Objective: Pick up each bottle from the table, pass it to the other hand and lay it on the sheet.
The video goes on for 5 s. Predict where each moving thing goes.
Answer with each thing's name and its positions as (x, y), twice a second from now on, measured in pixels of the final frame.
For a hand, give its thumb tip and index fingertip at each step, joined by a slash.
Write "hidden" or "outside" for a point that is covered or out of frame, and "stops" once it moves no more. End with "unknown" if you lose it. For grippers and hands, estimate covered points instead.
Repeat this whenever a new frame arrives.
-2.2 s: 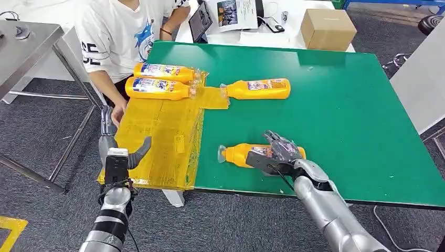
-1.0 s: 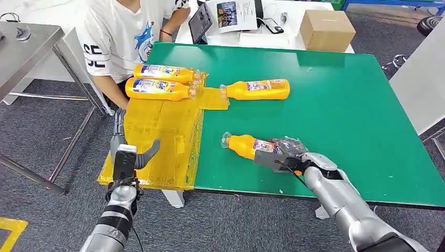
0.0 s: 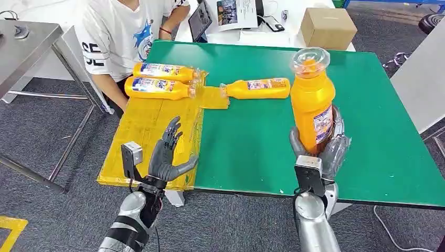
orange detergent bottle: (313, 106) (248, 138) (205, 161) (195, 169) (190, 173) (183, 160) (171, 138) (160, 120) (153, 126) (153, 147) (156, 146)
left robot hand: (196, 159)/(178, 117) (206, 172)/(187, 134) (210, 182)/(195, 143) (206, 185)/(201, 139) (203, 184)/(201, 146) (197, 169)/(187, 140) (188, 146)/(168, 119) (176, 129)/(157, 102) (163, 138)/(172, 109) (169, 156)/(176, 137) (169, 155)/(176, 132)
right robot hand: (293, 130)/(334, 107) (243, 167)/(267, 134) (210, 191)/(222, 154) (200, 197)/(209, 162) (196, 200)/(204, 166) (206, 192)/(214, 153) (222, 177)/(231, 132) (240, 167)/(252, 112) (254, 175)/(280, 101) (247, 176)/(260, 102) (240, 170)/(241, 109)

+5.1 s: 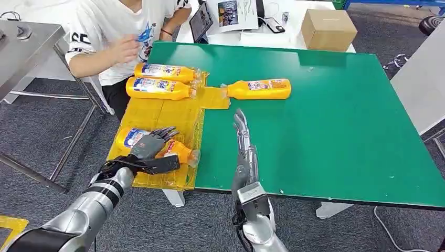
orange detergent bottle: (156, 146) (156, 146) (156, 146) (155, 146) (154, 138) (156, 108) stops
orange detergent bottle: (257, 89) (258, 90) (261, 133) (259, 151) (259, 151) (259, 151) (258, 149) (253, 144) (246, 142) (246, 142) (249, 123)
left robot hand: (169, 155)/(176, 131) (170, 153)/(178, 130) (151, 132)/(132, 107) (136, 125)/(95, 98) (140, 139)/(89, 107) (152, 146)/(107, 112) (168, 151)/(132, 113) (173, 152)/(141, 113) (178, 150)/(147, 112) (180, 150)/(150, 113) (180, 152)/(150, 116)
right robot hand: (238, 169)/(238, 111) (237, 168)/(236, 111) (231, 167)/(232, 115) (232, 168)/(244, 122) (242, 168)/(267, 128) (261, 163)/(282, 127) (268, 159)/(282, 126) (267, 159)/(275, 123) (264, 161)/(264, 126) (262, 159)/(261, 131) (261, 146)/(268, 118)
human hand: (136, 36)/(140, 44) (241, 88)/(234, 99) (236, 132)/(230, 142) (198, 140)/(193, 157) (152, 121)/(149, 145) (141, 98)/(143, 117) (99, 115)/(97, 129) outside outside outside outside

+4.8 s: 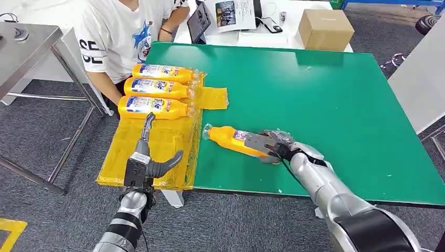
orange detergent bottle: (245, 142) (254, 95) (288, 84) (235, 126) (193, 156) (187, 163) (188, 166) (188, 170) (172, 148) (147, 123) (140, 120)
left robot hand: (181, 151)/(152, 113) (178, 155)/(148, 119) (189, 157)/(164, 121) (200, 171)/(186, 128) (202, 177)/(193, 131) (202, 179)/(195, 136) (203, 181)/(197, 143) (204, 183)/(199, 150) (191, 159)/(164, 135) (163, 132)/(137, 109) (148, 136)/(152, 104)
right robot hand: (261, 160)/(260, 132) (262, 124)/(281, 96) (283, 119)/(316, 94) (239, 158)/(263, 129) (206, 188)/(220, 153) (198, 194)/(211, 155) (196, 196)/(209, 153) (193, 198)/(208, 151) (199, 183)/(212, 139) (221, 169)/(230, 122) (241, 152)/(277, 100)

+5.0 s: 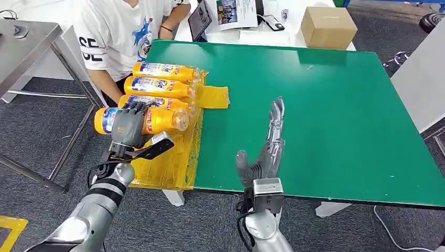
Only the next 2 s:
orange detergent bottle: (140, 120) (147, 139) (149, 145) (154, 146) (154, 146)
left robot hand: (148, 136)/(152, 104) (157, 149)/(162, 125) (161, 155)/(165, 133) (163, 153)/(169, 131) (162, 152)/(169, 127)
right robot hand: (241, 152)/(277, 100) (220, 148)/(272, 99) (213, 152)/(260, 104) (210, 154)/(254, 107) (209, 155)/(251, 107)

